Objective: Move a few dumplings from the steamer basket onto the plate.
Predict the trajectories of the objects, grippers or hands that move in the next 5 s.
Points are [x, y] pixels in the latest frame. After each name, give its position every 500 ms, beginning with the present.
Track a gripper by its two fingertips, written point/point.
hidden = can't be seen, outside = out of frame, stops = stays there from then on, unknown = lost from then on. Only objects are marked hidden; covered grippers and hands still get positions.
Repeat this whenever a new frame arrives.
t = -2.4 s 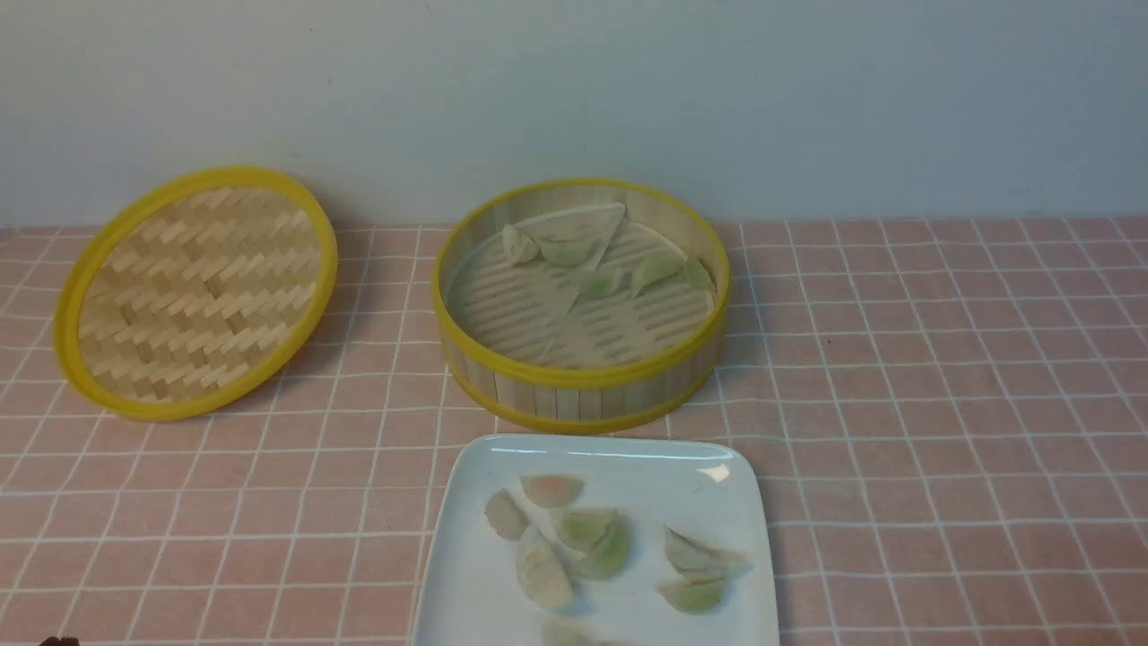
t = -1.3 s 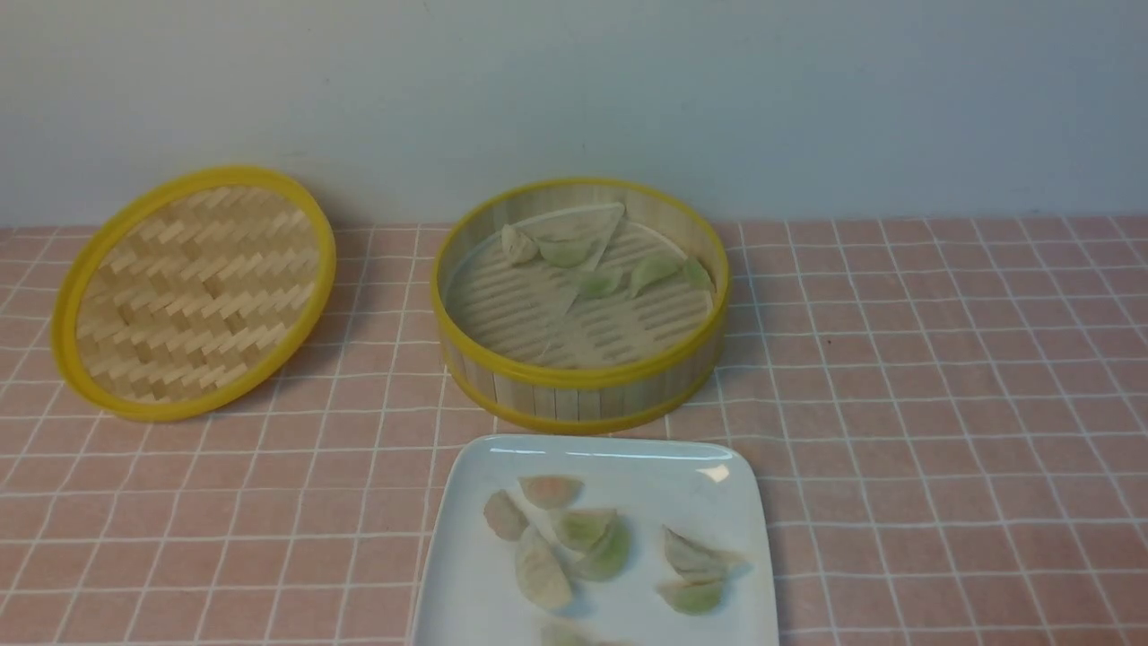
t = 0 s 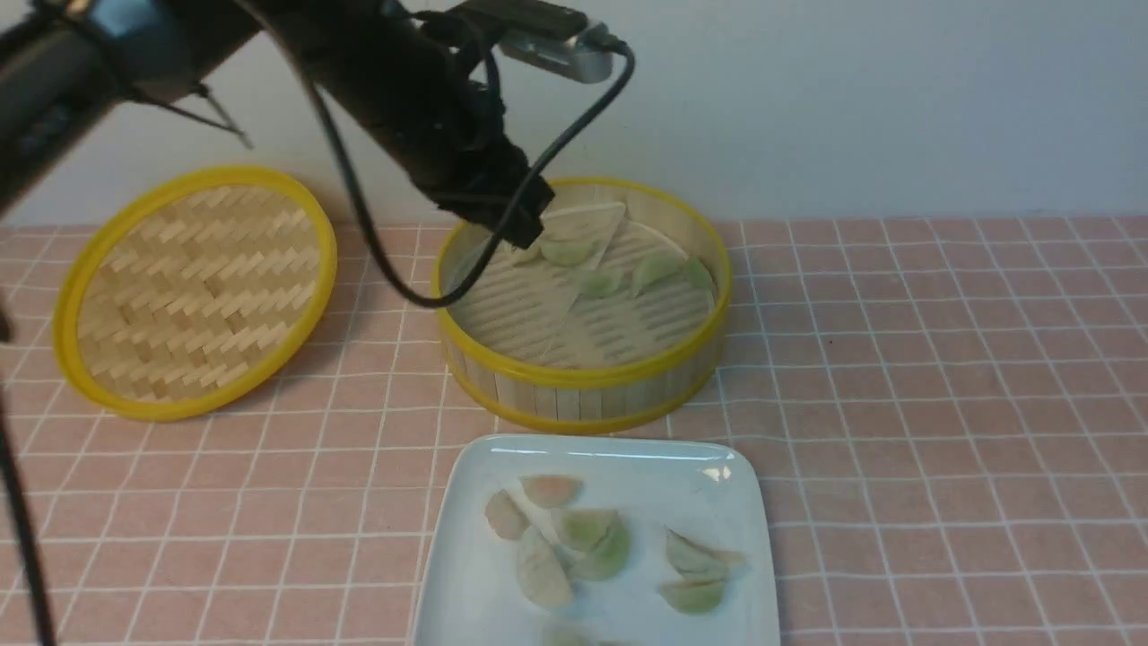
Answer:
small green dumpling: [599, 284] hidden hidden hidden hidden [456, 382] hidden [475, 642] stops
robot's left gripper: [532, 238]/[532, 238] [584, 244]/[600, 257] [591, 265]/[622, 295] [583, 273]/[596, 282] [575, 99]/[594, 105] [473, 558]/[495, 568] outside [445, 507]/[446, 508] [292, 492]/[292, 492] [255, 530]/[255, 530] [250, 527]/[250, 527]
robot's right gripper: outside outside outside outside outside [1137, 465]/[1137, 465] [971, 400]/[971, 400] [760, 205]/[762, 204] [642, 235]/[670, 215] [634, 297]/[670, 265] [631, 251]/[664, 226]

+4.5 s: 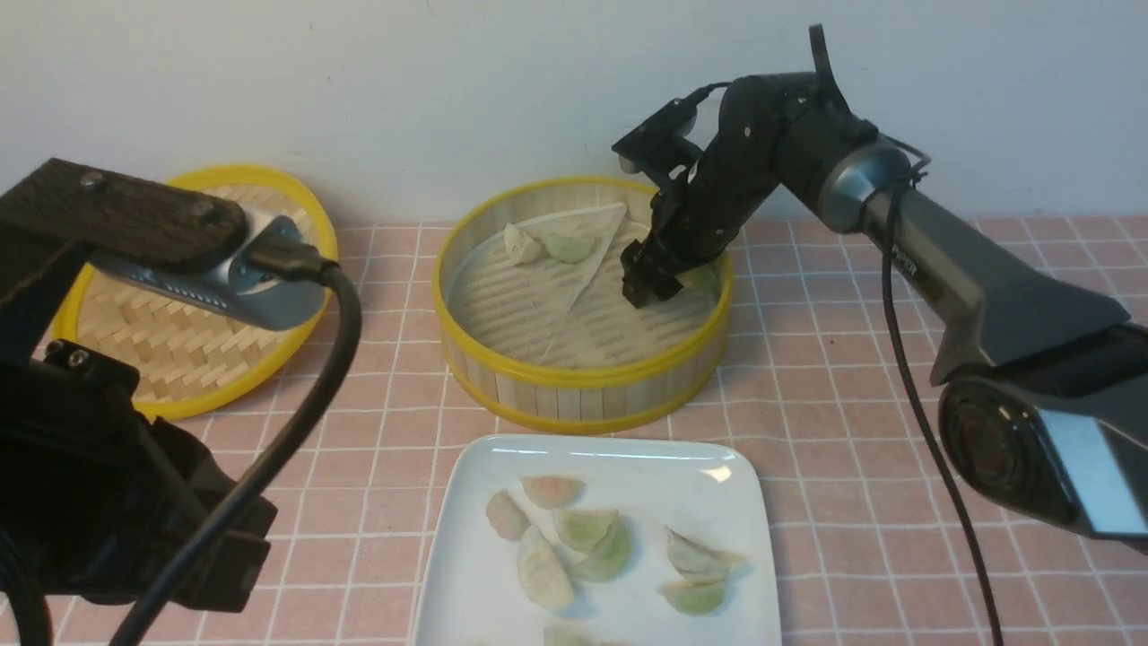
robot's left gripper: [255, 530]/[255, 530] [250, 527]/[250, 527] [244, 502]/[244, 502] [244, 491]/[244, 491] [254, 473]/[254, 473] [273, 436]/[273, 436] [328, 367]/[328, 367] [200, 442]/[200, 442] [122, 463]/[122, 463] [50, 578]/[50, 578] outside
robot's right gripper: [634, 297]/[670, 265] [631, 251]/[664, 226] [616, 197]/[664, 178] [609, 598]/[657, 563] [587, 516]/[656, 468] [1069, 382]/[1070, 381] outside outside stops

